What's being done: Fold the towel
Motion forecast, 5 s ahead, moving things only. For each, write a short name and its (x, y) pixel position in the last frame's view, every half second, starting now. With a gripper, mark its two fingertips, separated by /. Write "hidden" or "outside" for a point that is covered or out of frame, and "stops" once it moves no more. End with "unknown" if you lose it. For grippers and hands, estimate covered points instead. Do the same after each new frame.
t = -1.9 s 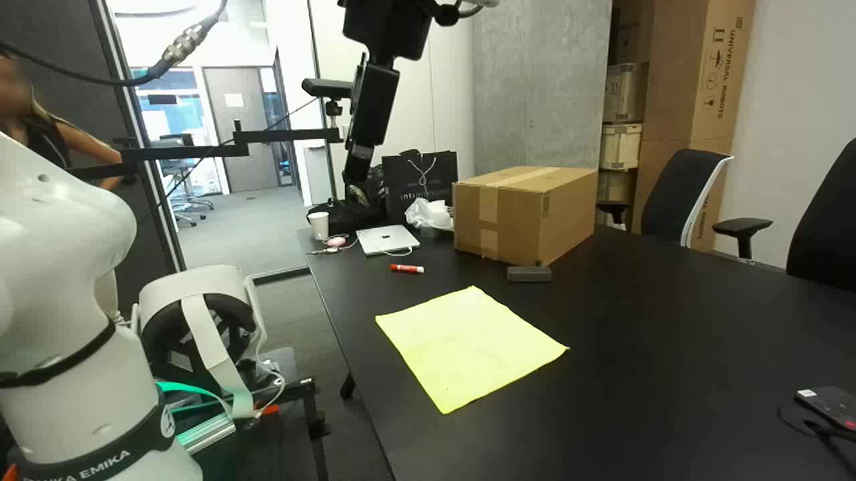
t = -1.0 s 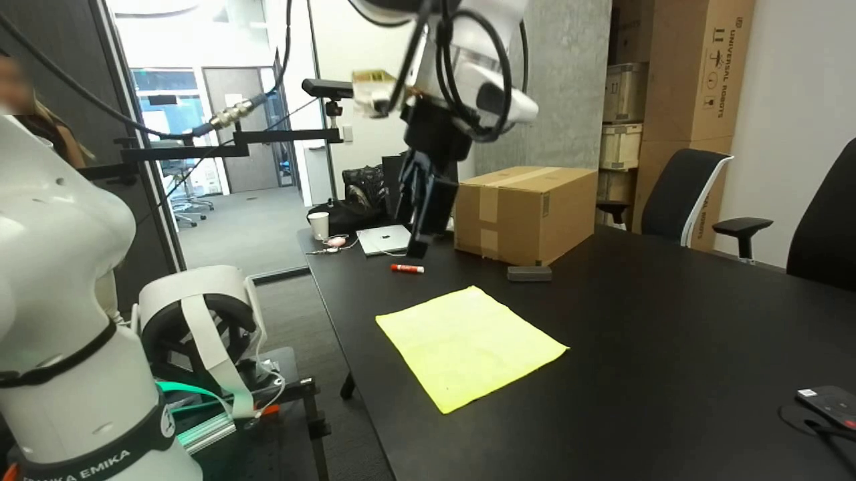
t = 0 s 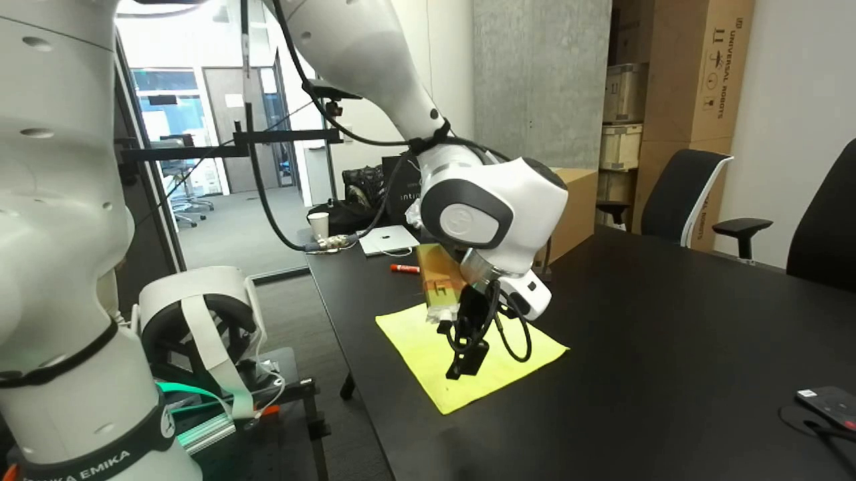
gripper: (452, 378)/(442, 337) (470, 404)/(458, 362) (476, 398)/(462, 358) (468, 400)/(455, 362) (463, 424)/(451, 383) (462, 412)/(450, 373) (464, 400)/(450, 363) (461, 399)/(446, 361) (458, 395)/(443, 358) (460, 404)/(445, 364) (462, 405)/(448, 368)

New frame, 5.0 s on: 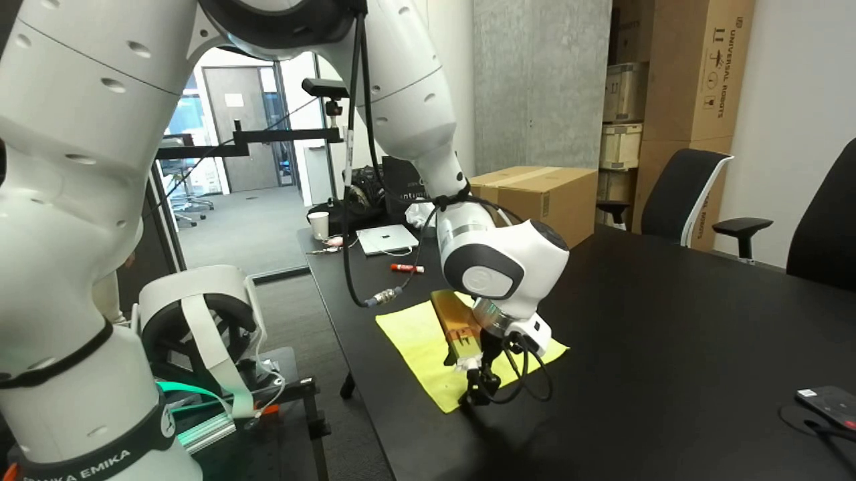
yellow towel: (467, 345) (467, 343) (467, 343) (467, 341) (468, 335) (472, 332) (477, 330) (479, 330) (490, 330) stops
gripper: (462, 405)/(448, 368) (465, 392)/(451, 362) (460, 393)/(449, 368) (452, 390)/(449, 382) (443, 367)/(441, 365) (463, 348)/(462, 345) (491, 323)/(490, 321) (502, 322)/(501, 320) (525, 328)/(524, 326) (551, 323)/(543, 309) (552, 321)/(531, 295)

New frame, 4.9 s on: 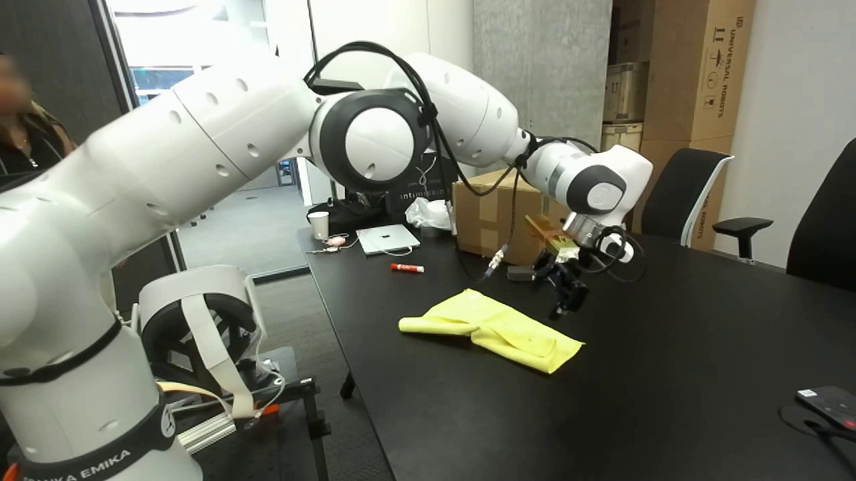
gripper: (553, 322)/(534, 296) (540, 308)/(508, 285) (510, 309)/(469, 290) (453, 308)/(415, 300) (439, 310)/(402, 312) (456, 310)/(418, 313) (462, 315)/(425, 318) (465, 314)/(430, 319) (466, 316)/(431, 322) (469, 320)/(437, 326) (463, 326)/(450, 328)

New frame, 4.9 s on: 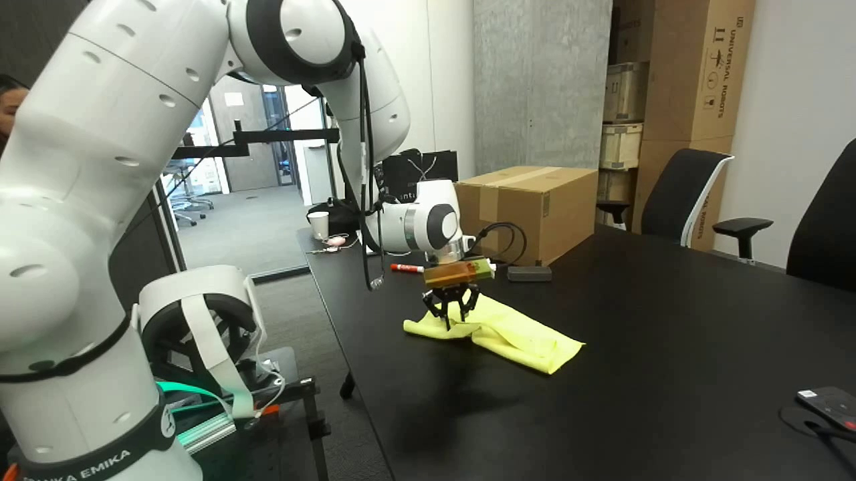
yellow towel: (496, 330) (498, 330) (498, 330) (502, 330) (506, 328) (511, 327) stops
gripper: (464, 325)/(449, 329) (461, 326)/(453, 328) (459, 324)/(455, 325) (461, 315)/(458, 315) (470, 295)/(467, 296) (480, 282)/(478, 282) (502, 291)/(500, 291) (514, 291)/(511, 291) (527, 288)/(507, 287) (571, 301)/(534, 293) (539, 309)/(508, 292)

